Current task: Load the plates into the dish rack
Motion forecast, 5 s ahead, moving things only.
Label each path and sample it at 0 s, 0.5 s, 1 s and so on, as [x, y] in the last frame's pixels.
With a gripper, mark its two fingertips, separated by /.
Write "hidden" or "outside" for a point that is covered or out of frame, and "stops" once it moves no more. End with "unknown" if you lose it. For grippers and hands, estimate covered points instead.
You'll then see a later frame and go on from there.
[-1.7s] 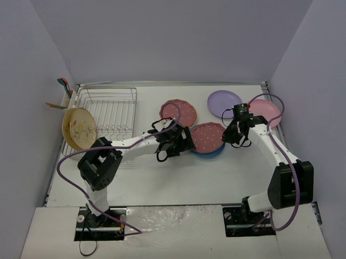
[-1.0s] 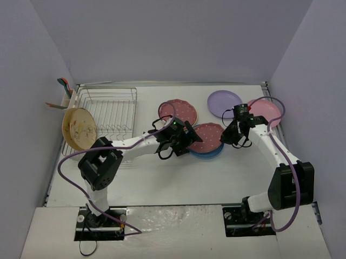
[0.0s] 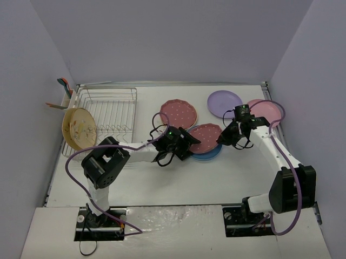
dark pink polka-dot plate: [205, 139] [205, 141] [204, 142] [205, 140] [189, 129] [152, 123] [110, 121] [88, 121] [86, 125] [88, 129] [88, 131]
robot's left gripper: [193, 153]/[200, 142] [193, 149]/[195, 145] [193, 149]/[194, 147] [191, 147]/[193, 145] [182, 133]/[185, 132] [120, 115]/[124, 114] [83, 112]/[87, 112] [71, 114]/[75, 114] [72, 113]/[76, 114] [79, 123]/[83, 123] [70, 118]/[87, 119]
robot's right gripper: [217, 141]/[218, 142] [216, 145]/[217, 146] [217, 146]/[218, 148] [217, 125]/[231, 133] [218, 107]/[237, 114] [215, 98]/[233, 103] [209, 107]/[226, 112] [206, 112]/[223, 117] [204, 115]/[220, 120] stops

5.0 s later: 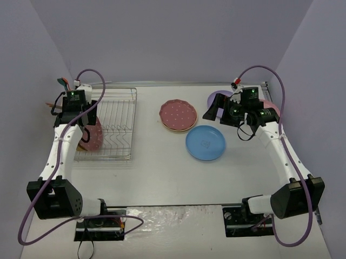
dark pink polka-dot plate: [178, 114] [178, 115] [178, 115] [178, 115] [178, 114] [181, 113] [185, 119] [189, 126] [191, 130] stops
blue plate: [205, 143] [205, 143] [205, 143] [205, 143] [205, 143] [205, 143] [210, 147] [216, 153] [221, 158] stops
yellow plate: [179, 116] [179, 116] [179, 116] [179, 116] [179, 116] [178, 116] [183, 121] [188, 127] [191, 131] stops
robot's left gripper: [70, 117]/[87, 119] [66, 126]/[91, 121] [80, 150]/[103, 145] [82, 150]/[105, 144] [84, 150]/[107, 144] [95, 146]/[114, 139] [123, 145]/[139, 134] [146, 133]/[160, 120] [165, 140]/[179, 128] [172, 139]/[184, 128] [178, 135]/[182, 131]
robot's right gripper: [203, 117]/[220, 122] [186, 118]/[200, 117] [167, 121]/[174, 117] [163, 127]/[167, 123] [164, 123]/[165, 122] [166, 114]/[167, 113] [171, 123]/[172, 122] [178, 134]/[179, 133] [181, 137]/[181, 136] stops

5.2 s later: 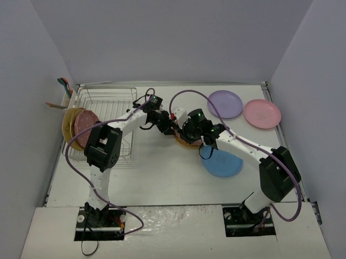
dark pink polka-dot plate: [191, 129] [191, 127] [189, 119] [142, 108] [103, 114] [90, 118] [96, 125] [96, 129] stops
blue plate: [222, 158] [222, 158] [222, 158] [222, 158] [222, 158] [222, 158] [222, 158] [222, 158] [222, 158] [222, 158] [216, 151]
yellow plate: [192, 132] [192, 132] [192, 132] [192, 132] [192, 132] [192, 132] [192, 132] [192, 132] [192, 132] [192, 132] [185, 125]
robot's left gripper: [179, 134]/[181, 132] [180, 133]/[182, 130] [176, 123]/[178, 121] [138, 112]/[142, 110] [85, 112]/[90, 112] [75, 111]/[80, 112] [86, 119]/[90, 120] [83, 120]/[92, 122] [78, 118]/[97, 119] [80, 115]/[103, 112] [100, 124]/[121, 122]
robot's right gripper: [181, 137]/[182, 136] [178, 136]/[187, 125] [190, 120]/[207, 109] [208, 119]/[229, 114] [204, 129]/[225, 124] [202, 133]/[222, 128] [201, 136]/[221, 130] [200, 143]/[219, 138] [213, 147]/[232, 150] [234, 155]/[248, 163] [234, 157]/[236, 159]

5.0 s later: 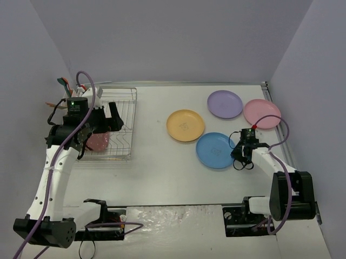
blue plate: [216, 151] [217, 140] [206, 130] [195, 125] [146, 117] [101, 111] [96, 117] [102, 126] [103, 130] stops
robot's left gripper: [102, 125]/[123, 123] [132, 128]/[151, 128] [166, 132]/[183, 130] [179, 127]/[181, 127] [134, 122]/[137, 121] [80, 109]/[84, 109] [83, 112]/[87, 112] [93, 125]/[96, 126] [86, 126]/[100, 127] [82, 119]/[106, 117] [97, 137]/[119, 133]
robot's right gripper: [233, 156]/[235, 158] [235, 146]/[236, 147] [218, 131]/[219, 131] [213, 127]/[214, 127] [205, 124]/[220, 129] [205, 128]/[221, 132] [203, 131]/[219, 135] [200, 131]/[215, 135] [195, 124]/[210, 130] [195, 123]/[206, 127] [198, 127]/[199, 127]

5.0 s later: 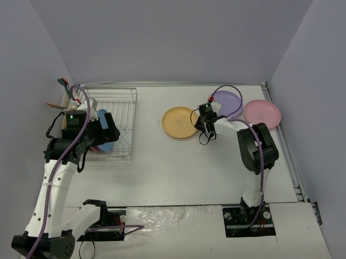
yellow plate: [181, 122] [180, 124] [171, 128] [169, 127] [165, 128] [151, 126] [118, 119] [105, 120] [107, 125] [109, 129] [109, 130]
robot's left gripper: [98, 137]/[119, 133] [123, 139]/[141, 135] [140, 128]/[157, 123] [148, 129]/[159, 125] [153, 129]/[157, 127] [142, 131]/[145, 130] [96, 115]/[100, 115] [91, 114]/[94, 115] [95, 119]/[98, 120] [95, 121]/[105, 123] [86, 110]/[109, 111]
robot's right gripper: [198, 127]/[199, 127] [199, 126]/[200, 127] [191, 128]/[192, 128] [188, 127]/[189, 128] [187, 127]/[188, 127] [184, 126]/[199, 127] [191, 128]/[209, 127] [194, 128]/[212, 128] [196, 131]/[214, 131] [197, 131]/[214, 131] [214, 121]/[231, 129]

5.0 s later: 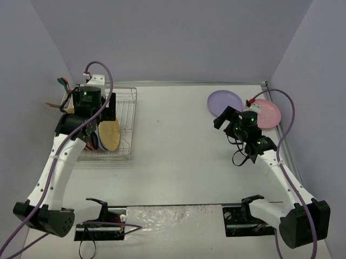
plain light pink plate: [262, 114] [262, 114] [261, 114] [258, 114] [256, 113] [215, 98] [179, 113] [171, 119] [165, 122] [129, 117] [117, 123]
purple plate: [225, 104] [225, 104] [223, 104] [220, 104] [218, 104] hidden [218, 104] stops
robot's left gripper: [86, 110]/[109, 111] [92, 130]/[115, 128] [95, 137]/[118, 134] [95, 137]/[118, 135] [99, 138]/[122, 136] [121, 131]/[140, 127] [147, 118]/[163, 114] [156, 117]/[161, 116] [148, 121]/[150, 121] [103, 111]/[107, 111] [96, 114]/[100, 115]
robot's right gripper: [214, 121]/[231, 129] [254, 119]/[263, 136] [257, 119]/[262, 133] [260, 124]/[261, 128] [263, 127]/[263, 128] [234, 111]/[235, 112] [199, 117]/[200, 118] [192, 122]/[193, 122] [187, 121]/[199, 124] [193, 123]/[209, 126] [201, 121]/[217, 125]

